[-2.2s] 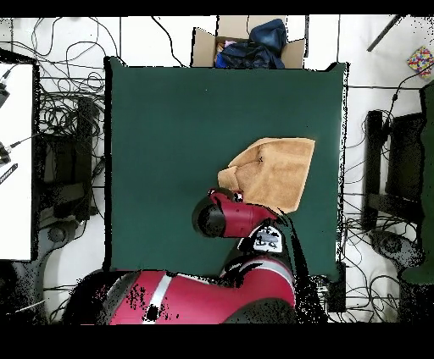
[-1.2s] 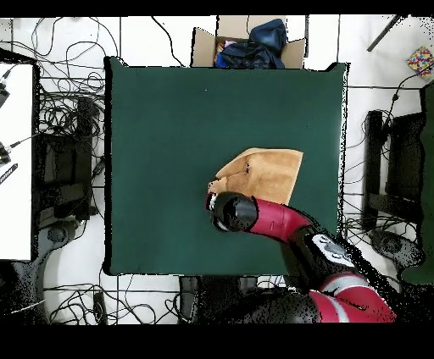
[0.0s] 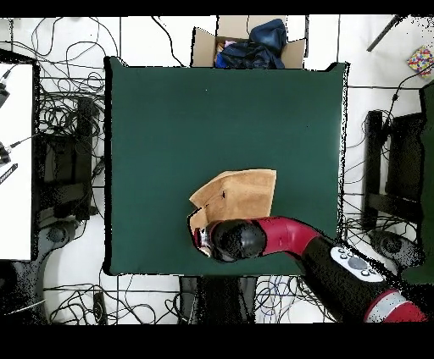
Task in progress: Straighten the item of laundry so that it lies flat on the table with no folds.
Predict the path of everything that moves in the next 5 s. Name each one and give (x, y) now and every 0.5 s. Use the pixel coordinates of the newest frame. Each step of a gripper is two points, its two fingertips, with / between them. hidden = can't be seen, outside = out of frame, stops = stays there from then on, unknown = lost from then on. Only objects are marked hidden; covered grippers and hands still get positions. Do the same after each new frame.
tan towel: (233, 209) (229, 215) (230, 216) (231, 216) (232, 218) stops
gripper: (201, 234)/(201, 234) (207, 250)/(207, 250) (221, 248)/(221, 248) (234, 246)/(234, 246) (230, 252)/(232, 249) (225, 263)/(233, 255) (233, 252)/(243, 245) (227, 199)/(238, 195) (246, 190)/(257, 189) (264, 201)/(276, 200) (275, 198)/(275, 198)

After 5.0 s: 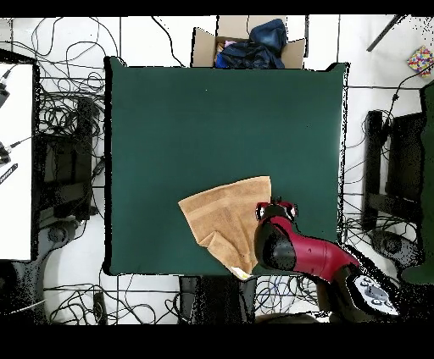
gripper: (275, 198)/(275, 198) (272, 200)/(272, 200) (257, 212)/(257, 212) (256, 211)/(256, 211) (258, 195)/(258, 195) (264, 185)/(264, 185) stops

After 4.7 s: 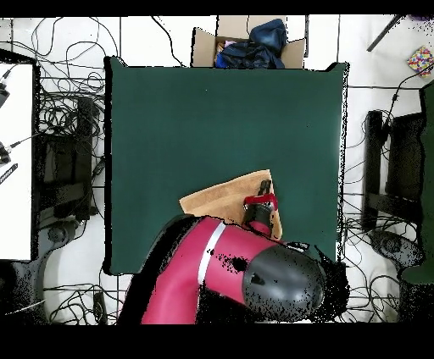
tan towel: (235, 217) (235, 217) (238, 213) (243, 196) (245, 190) (247, 187) (247, 187) (247, 187) (245, 186) stops
gripper: (265, 183)/(265, 183) (266, 182)/(266, 182) (268, 176)/(268, 176) (273, 148)/(273, 148) (277, 136)/(277, 136) (279, 130)/(279, 130) (283, 158)/(283, 158) (265, 176)/(265, 176) (242, 172)/(242, 172) stops

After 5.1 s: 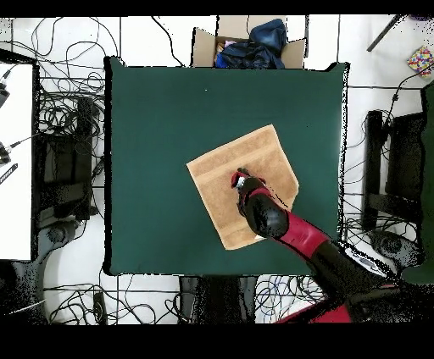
tan towel: (243, 186) (235, 182) (209, 178) (179, 190) (175, 193) stops
gripper: (240, 170)/(240, 170) (230, 165)/(230, 165) (193, 165)/(193, 165) (158, 183)/(158, 183) (163, 186)/(163, 186) (191, 167)/(191, 167) (227, 153)/(227, 153) (235, 162)/(235, 162) (242, 170)/(243, 170) (244, 164)/(256, 165) (234, 175)/(246, 176)

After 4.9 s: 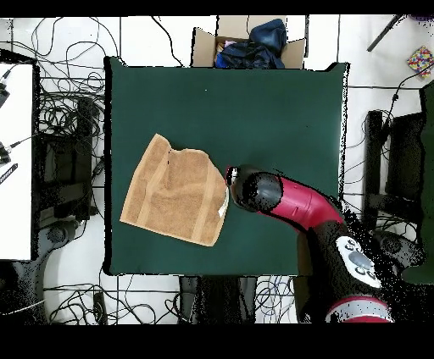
tan towel: (175, 193) (175, 193) (175, 193) (176, 192) (178, 191) (193, 183) (222, 169) (237, 164) (246, 166) stops
gripper: (236, 173)/(249, 174) (221, 178)/(233, 178) (210, 178)/(222, 178) (215, 178)/(218, 178) (219, 178)/(219, 178) (229, 172)/(229, 172) (261, 154)/(262, 154) (278, 154)/(278, 154) (285, 163)/(294, 162) (302, 173)/(314, 174) (282, 173)/(294, 176)

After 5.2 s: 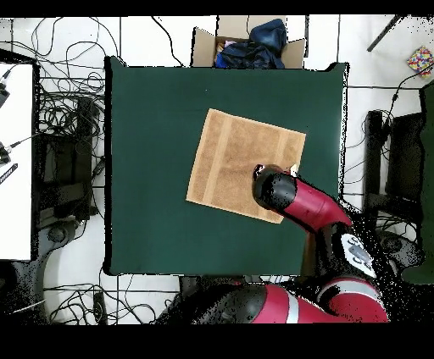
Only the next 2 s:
tan towel: (246, 166) (246, 166) (246, 167) (248, 171) (251, 178)
gripper: (266, 172)/(278, 174) (247, 182)/(259, 184) (248, 182)/(259, 184) (250, 189)/(261, 191) (253, 195)/(264, 198)

